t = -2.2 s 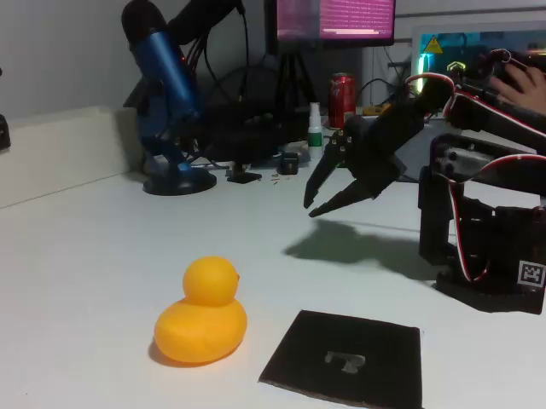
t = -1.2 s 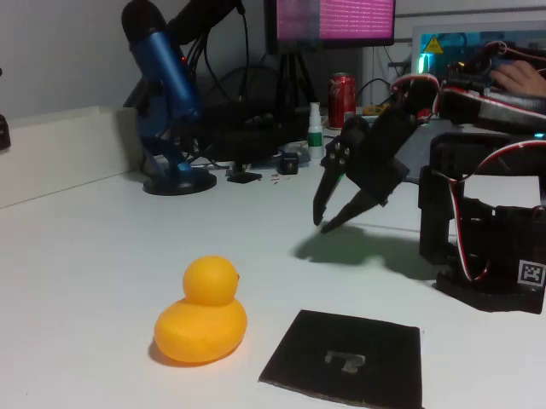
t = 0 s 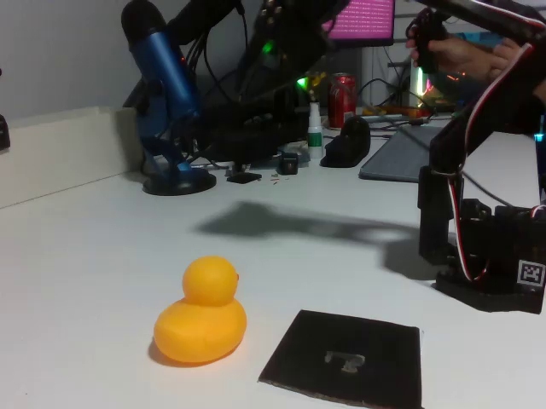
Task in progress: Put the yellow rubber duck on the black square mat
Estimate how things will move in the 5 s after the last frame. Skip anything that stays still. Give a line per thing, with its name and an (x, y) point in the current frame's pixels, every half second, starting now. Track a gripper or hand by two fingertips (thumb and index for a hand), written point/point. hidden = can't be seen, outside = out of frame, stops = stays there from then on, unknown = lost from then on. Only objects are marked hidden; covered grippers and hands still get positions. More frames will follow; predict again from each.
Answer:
yellow rubber duck: (202, 314) (202, 314) (202, 314) (202, 314) (202, 314) (202, 314) (202, 314) (204, 314) (212, 316) (216, 314) (237, 305)
human hand on the left: (429, 46)/(408, 43) (415, 73)/(398, 67) (420, 75)/(402, 73) (425, 77)/(407, 78) (428, 81)/(411, 82) (429, 87)/(415, 83) (430, 92)/(417, 90) (431, 97)/(418, 96) outside outside outside
human hand on the right: (507, 42)/(494, 49) (529, 17)/(503, 41) (519, 53)/(496, 68) (509, 89)/(488, 95) (504, 110)/(485, 111) (507, 109)/(487, 109) stops
gripper: (233, 100)/(231, 98) (220, 161)/(217, 159) (225, 189)/(223, 188) (224, 190)/(222, 189) (208, 225)/(205, 224) (225, 237)/(209, 235) (231, 243)/(176, 238) (248, 275)/(194, 281) (259, 294)/(207, 306) (259, 294)/(207, 306) (261, 295)/(246, 298)

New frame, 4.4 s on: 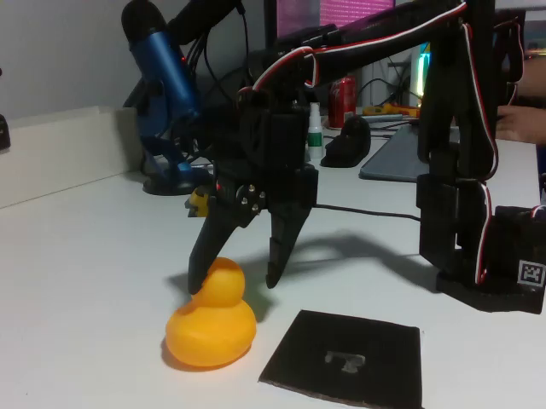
yellow rubber duck: (212, 316) (232, 307) (245, 301) (242, 298) (236, 292) (230, 285) (229, 285) (229, 285) (229, 285) (236, 283) (244, 281)
gripper: (259, 294)/(207, 306) (261, 295)/(243, 299) (262, 295)/(247, 298) (255, 293)/(205, 303) (242, 280)/(191, 285) (237, 269)/(186, 273) (229, 251)/(177, 249) (232, 250)/(181, 248) (252, 262)/(203, 265) (252, 263)/(203, 266) (251, 262)/(226, 263)

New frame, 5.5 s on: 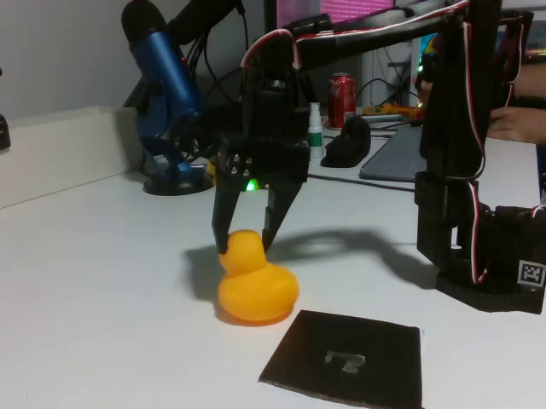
yellow rubber duck: (255, 278) (247, 219) (259, 231) (297, 264) (338, 292) (357, 291) (359, 291) (357, 292) (350, 305) stops
human hand on the left: (432, 88)/(421, 83) (449, 66)/(428, 64) (450, 74)/(436, 67) (455, 79)/(444, 78) outside outside outside outside outside (458, 70)/(449, 68) (454, 43)/(438, 27)
human hand on the right: (507, 112)/(487, 115) (512, 113)/(490, 116) (516, 113)/(493, 117) (519, 114)/(497, 118) (524, 114)/(501, 118) stops
gripper: (249, 256)/(227, 256) (247, 200)/(225, 194) (257, 209)/(235, 204) (292, 241)/(272, 241) (329, 269)/(313, 273) (350, 266)/(334, 273) (349, 267)/(334, 273) (349, 267)/(330, 274) (349, 267)/(322, 278) (335, 254)/(299, 262) (268, 152)/(227, 128)

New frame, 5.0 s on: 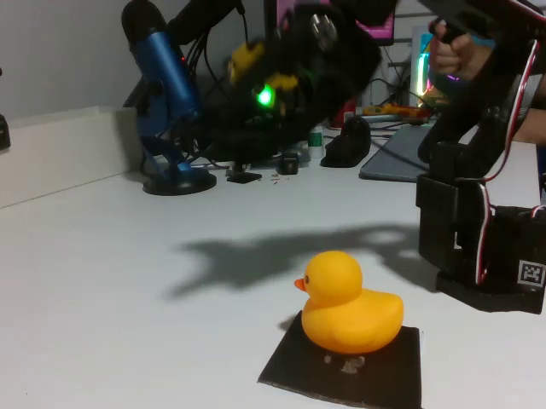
human hand on the left: (454, 43)/(438, 27) (437, 40)/(423, 25) (445, 50)/(437, 37) (449, 92)/(441, 83) outside outside outside outside outside outside outside
human hand on the right: (524, 115)/(499, 118) (518, 114)/(492, 117) (512, 114)/(489, 117) (507, 116)/(485, 119) outside outside outside outside outside outside outside
gripper: (268, 152)/(227, 128) (267, 101)/(234, 75) (313, 117)/(295, 97) (325, 174)/(322, 169) (328, 196)/(325, 191) (330, 204)/(327, 200) stops

